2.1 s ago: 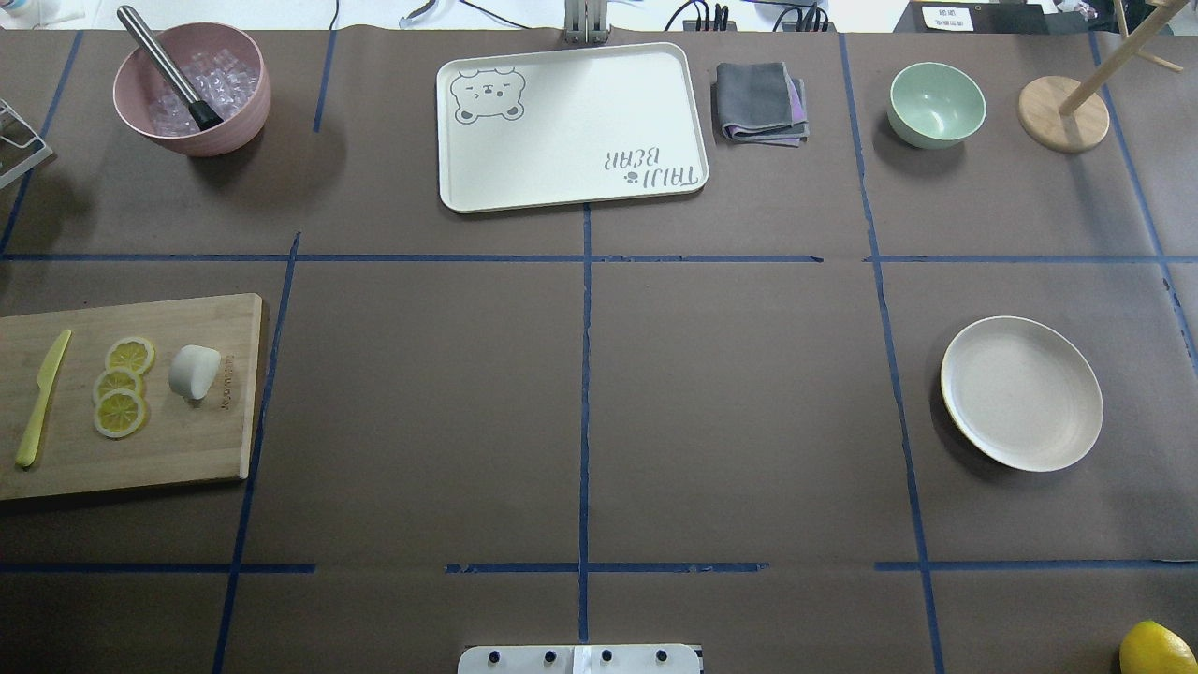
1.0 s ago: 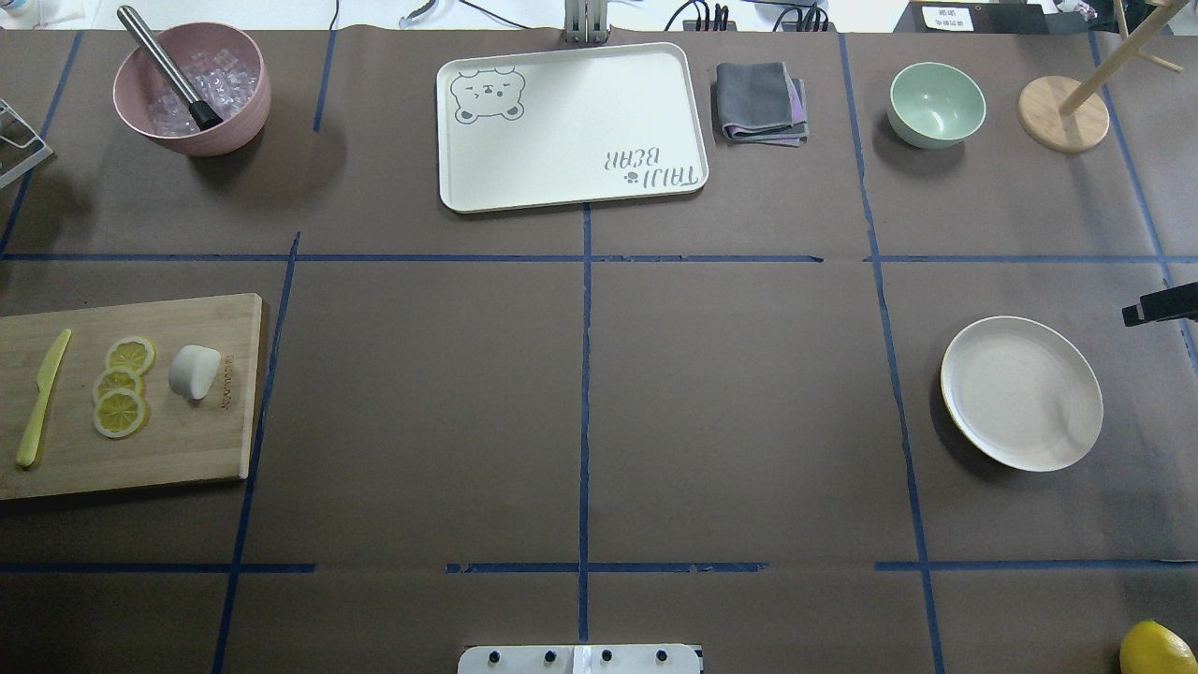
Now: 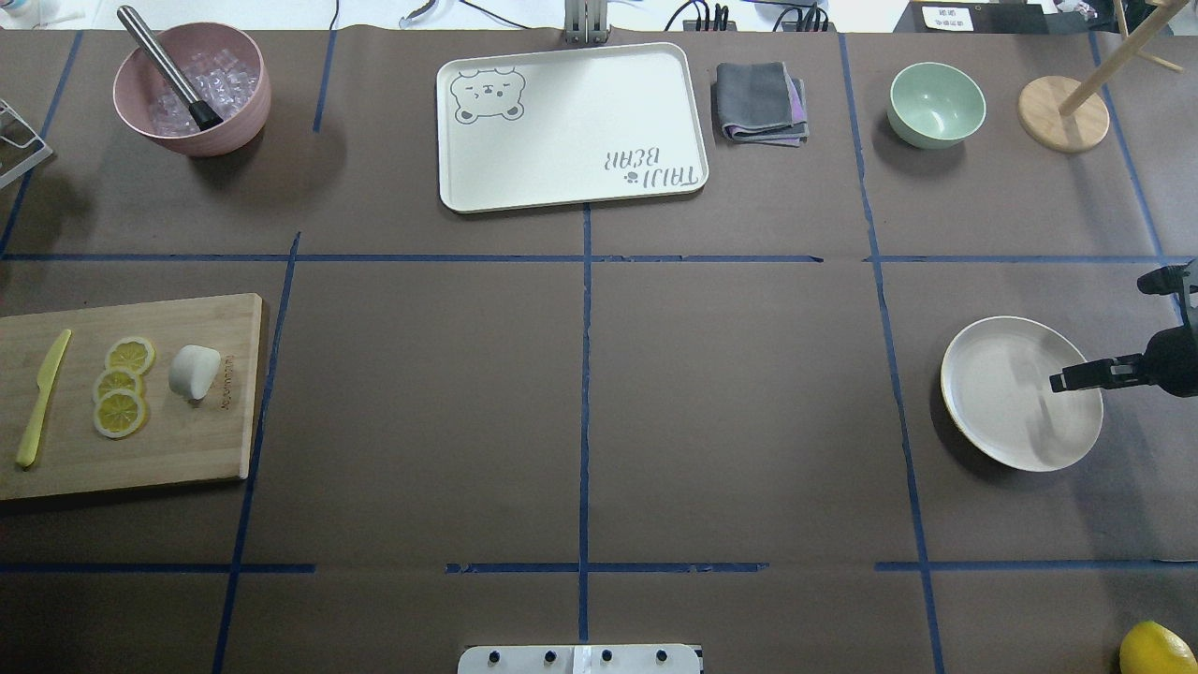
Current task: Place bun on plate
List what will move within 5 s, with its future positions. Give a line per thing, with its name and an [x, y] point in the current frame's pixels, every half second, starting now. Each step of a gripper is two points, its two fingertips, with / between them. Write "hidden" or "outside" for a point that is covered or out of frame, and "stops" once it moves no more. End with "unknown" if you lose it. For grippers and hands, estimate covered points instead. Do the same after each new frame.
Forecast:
round white plate: [1022, 393] [1012, 393] [969, 382] [869, 337] [715, 320] [624, 351] [589, 387] stops
robot's left gripper: outside outside outside outside outside outside outside outside outside outside outside/[50, 319]
robot's right gripper: [1053, 384]/[1108, 379] [1058, 387]/[1086, 384] [1039, 366]/[1042, 365] [952, 321]/[954, 321] [792, 312]/[794, 312] [676, 353]/[679, 353] [658, 387]/[661, 387] [646, 370]/[686, 371] [747, 276]/[820, 271] [980, 235]/[1051, 209] outside

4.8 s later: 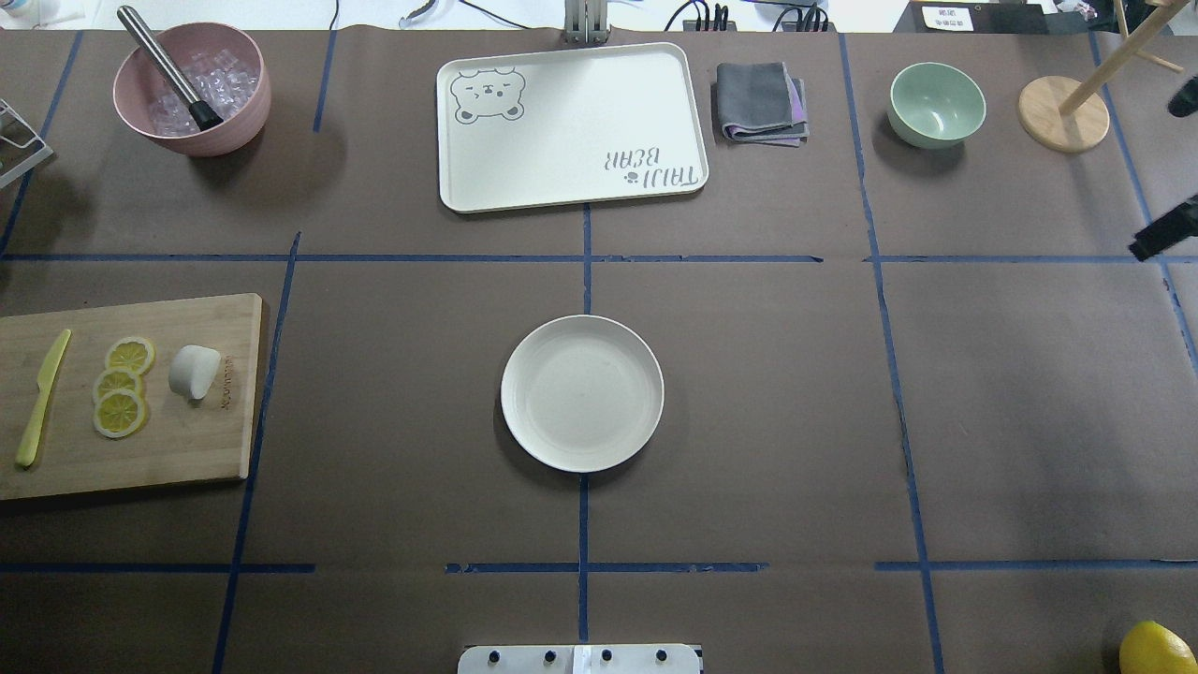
white bun: [195, 371] [195, 371] [195, 371] [195, 371] [195, 371] [193, 372] [197, 376] [206, 375] [321, 380] [439, 386] [557, 392]
robot's left gripper: outside [57, 328]/[129, 344] [123, 350]/[193, 366] [163, 339]/[230, 353] [161, 344]/[227, 358] [164, 358]/[224, 370] [183, 373]/[225, 380] [214, 373]/[220, 374] [332, 329]/[338, 329] [511, 352]/[518, 351] [564, 388]/[572, 387]
robot's right gripper: [1132, 253]/outside outside outside stops

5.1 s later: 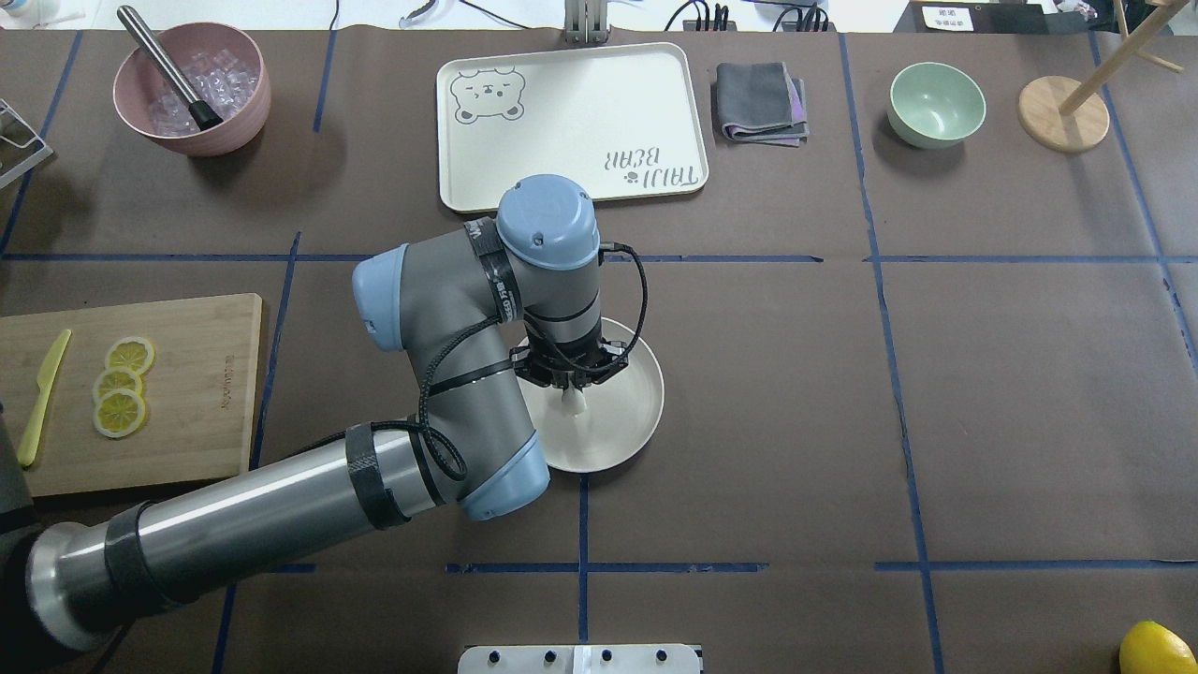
robot's left gripper: [568, 391]/[576, 391] [572, 401]/[597, 401] [557, 400]/[609, 399] [550, 398]/[615, 396] [543, 384]/[613, 381] [496, 354]/[566, 348] [383, 322]/[455, 325] [148, 257]/[220, 276] outside outside outside

